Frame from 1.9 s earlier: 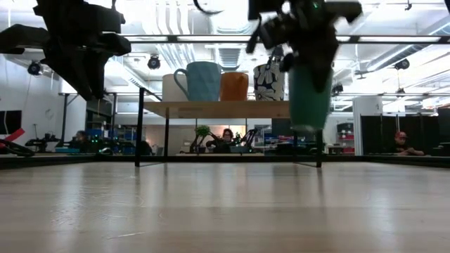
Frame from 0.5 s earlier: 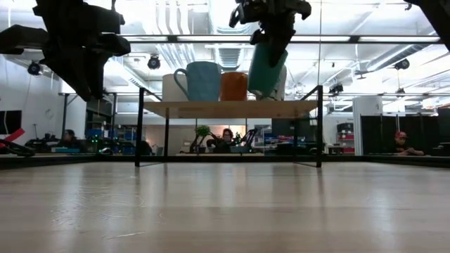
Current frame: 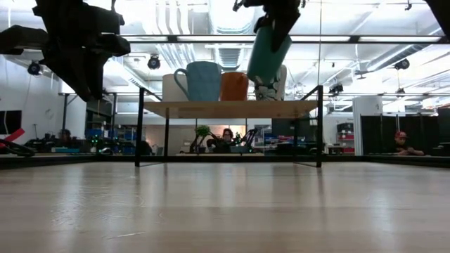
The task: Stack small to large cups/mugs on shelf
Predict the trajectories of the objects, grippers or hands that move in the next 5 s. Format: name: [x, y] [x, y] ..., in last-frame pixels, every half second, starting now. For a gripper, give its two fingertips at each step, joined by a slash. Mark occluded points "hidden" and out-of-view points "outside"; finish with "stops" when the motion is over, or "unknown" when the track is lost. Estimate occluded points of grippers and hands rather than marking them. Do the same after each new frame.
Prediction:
green mug: [269, 56] [281, 45] [289, 54] [297, 64] [305, 73] [304, 75] stops
robot's left gripper: [99, 98]/[91, 100] [98, 99]/[90, 100] [99, 99]/[92, 100] [100, 99]/[92, 100] [100, 98]/[92, 100] [102, 98]/[94, 99] [102, 98]/[94, 99] [102, 98]/[94, 99] [101, 98]/[93, 100] [102, 99]/[94, 100] [127, 47]/[127, 50]
robot's right gripper: [275, 51]/[275, 51] [283, 39]/[283, 39] [298, 57]/[298, 57] [307, 70]/[307, 70] [305, 70]/[305, 70] [305, 72]/[305, 72] [305, 72]/[305, 72] [305, 72]/[305, 73] [295, 57]/[295, 60] [282, 23]/[282, 28] outside

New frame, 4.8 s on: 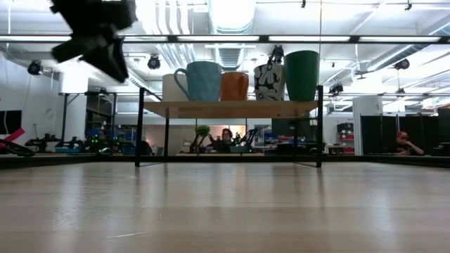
robot's left gripper: [126, 79]/[122, 83] [110, 3]/[111, 2] outside [49, 5]/outside [36, 5]/outside [34, 5]/outside [34, 7]/outside [61, 35]/[56, 29] [63, 35]/[59, 30] outside [103, 56]/[100, 52]
robot's right gripper: outside outside outside outside outside/[367, 0] [383, 34]/[375, 40] [391, 44]/[384, 49] [367, 66]/[364, 69] [366, 66]/[363, 69] [365, 59]/[362, 62] [366, 62]/[362, 65]

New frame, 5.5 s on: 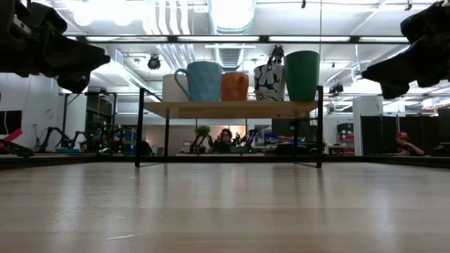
robot's left gripper: [108, 68]/[104, 64] [116, 93]/[117, 92] [110, 60]/[111, 59] [109, 56]/[109, 53] [109, 72]/[106, 69] [107, 73]/[104, 70] [110, 76]/[108, 75] [111, 80]/[111, 80] [112, 85]/[114, 85] [116, 94]/[117, 95] [110, 75]/[106, 71]
robot's right gripper: [367, 73]/[363, 76] [351, 97]/[351, 99] [346, 66]/[347, 68] [353, 41]/[351, 45] [371, 60]/[366, 64] [378, 56]/[378, 57] [369, 55]/[369, 55] [359, 55]/[358, 56] [343, 72]/[343, 73] [341, 81]/[341, 81] [341, 81]/[341, 81]

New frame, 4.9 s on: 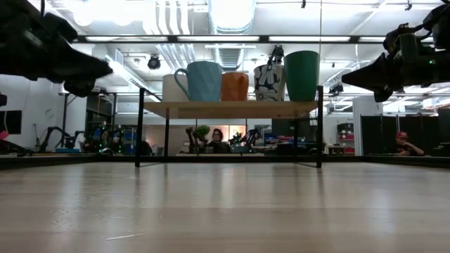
robot's left gripper: [113, 81]/[110, 78] [115, 70]/[112, 66] [116, 78]/[114, 75] [120, 81]/[121, 78] stops

